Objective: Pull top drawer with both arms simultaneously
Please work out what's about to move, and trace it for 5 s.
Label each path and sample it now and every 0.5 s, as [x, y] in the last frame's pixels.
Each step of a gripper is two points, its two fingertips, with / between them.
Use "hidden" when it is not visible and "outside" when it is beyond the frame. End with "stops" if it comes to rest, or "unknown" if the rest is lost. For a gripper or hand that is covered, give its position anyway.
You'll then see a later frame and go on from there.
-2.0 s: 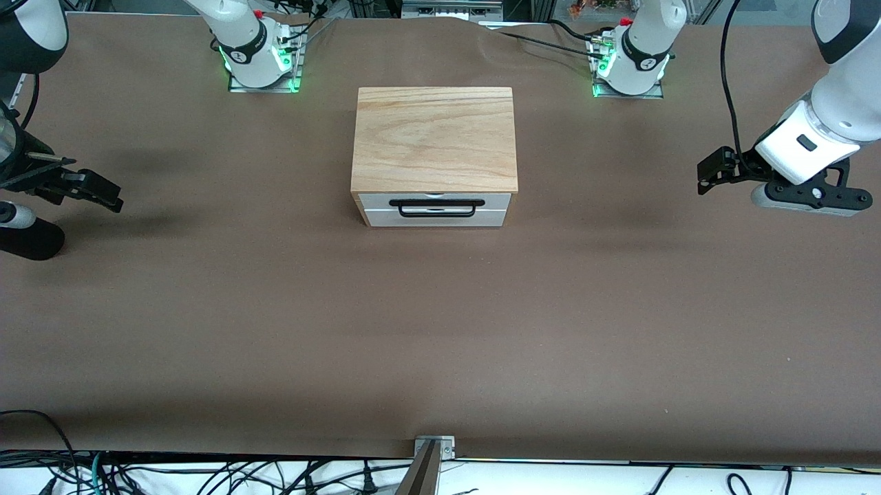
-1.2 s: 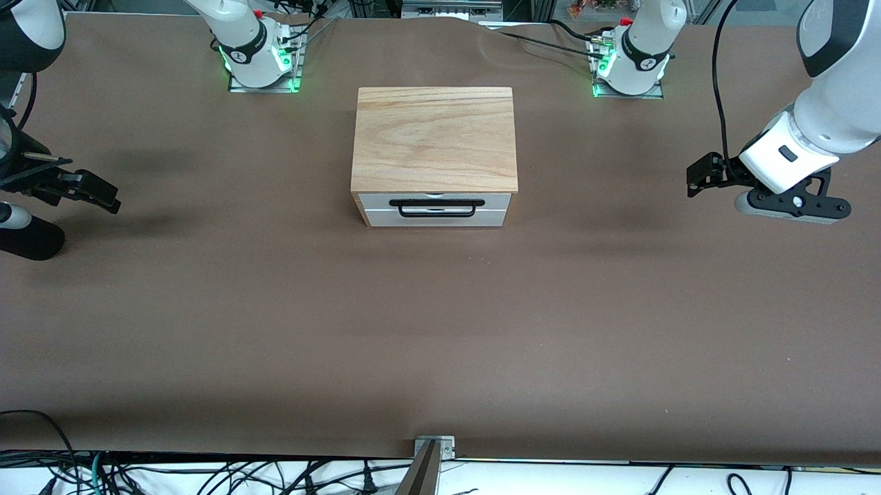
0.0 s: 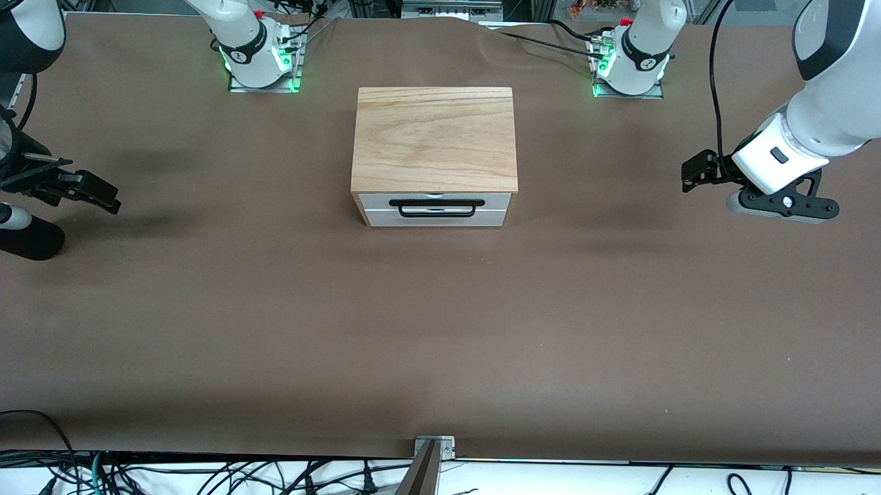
robot's left gripper: [686, 187]/[738, 194] [684, 187]/[735, 194] [668, 184]/[716, 193] [604, 193]/[636, 209] [547, 220]/[555, 237] [499, 220]/[497, 237] [473, 214]/[473, 229] [463, 206]/[463, 213] stops
robot's right gripper: [61, 201]/[114, 209] [61, 201]/[114, 209] [86, 212]/[136, 219] [184, 228]/[218, 232] [265, 249]/[280, 253] [323, 251]/[328, 248] [352, 245]/[353, 236] [372, 244]/[370, 232] [389, 238]/[386, 224] [403, 231]/[399, 216] [415, 224]/[412, 213]

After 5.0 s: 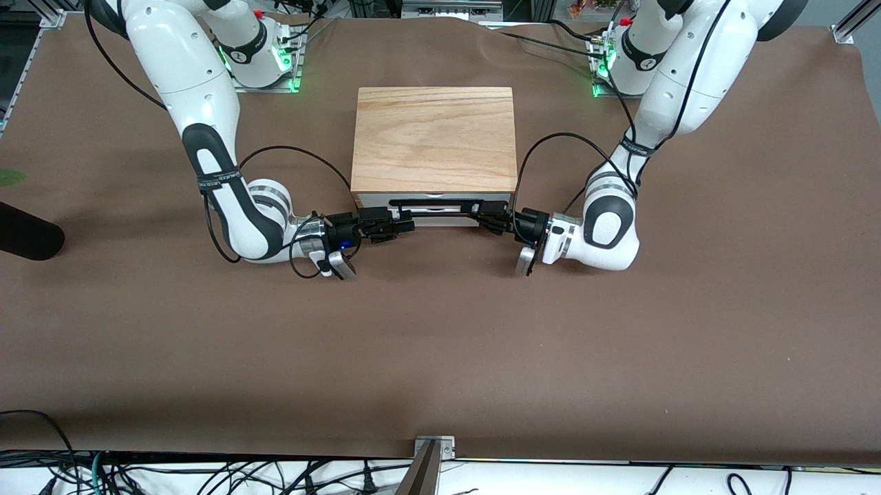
white-fronted wooden top drawer with black handle: [434, 155] [434, 155] [434, 155] [434, 155] [434, 161] [434, 176] [433, 196] [432, 211] [430, 224] stops
robot's left gripper: [461, 207]/[462, 210] [461, 207]/[462, 210] [461, 207]/[461, 210] [461, 207]/[461, 210] [461, 213]/[462, 216] [460, 231]/[460, 234] [458, 251]/[458, 253] [456, 270]/[456, 272] [454, 282]/[455, 285] [451, 282]/[455, 292] [451, 275]/[455, 288]
robot's right gripper: [415, 224]/[412, 213] [412, 216]/[408, 206] [409, 213]/[406, 205] [408, 211]/[407, 208] [408, 217]/[407, 214] [406, 235]/[405, 232] [403, 254]/[402, 251] [400, 273]/[399, 271] [399, 288]/[399, 286] [399, 295]/[398, 293] [382, 315]/[381, 306]

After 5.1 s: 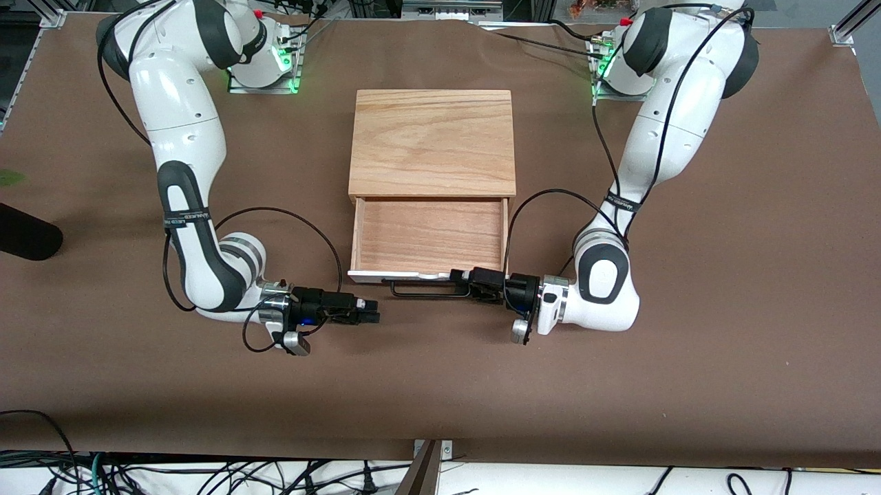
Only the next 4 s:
robot's left gripper: [451, 275]/[455, 287] [464, 284]/[469, 297] [495, 300]/[506, 319] [553, 304]/[578, 329] [630, 279]/[669, 304] [697, 226]/[747, 246] [722, 187]/[775, 198] [710, 182]/[762, 192] [712, 182]/[764, 192]
robot's right gripper: [381, 317]/[379, 306] [371, 322]/[371, 310] [332, 333]/[342, 321] [307, 342]/[326, 339] [269, 338]/[300, 340] [153, 309]/[196, 308] [32, 255]/[86, 256] [49, 206]/[102, 207] [55, 206]/[109, 210]

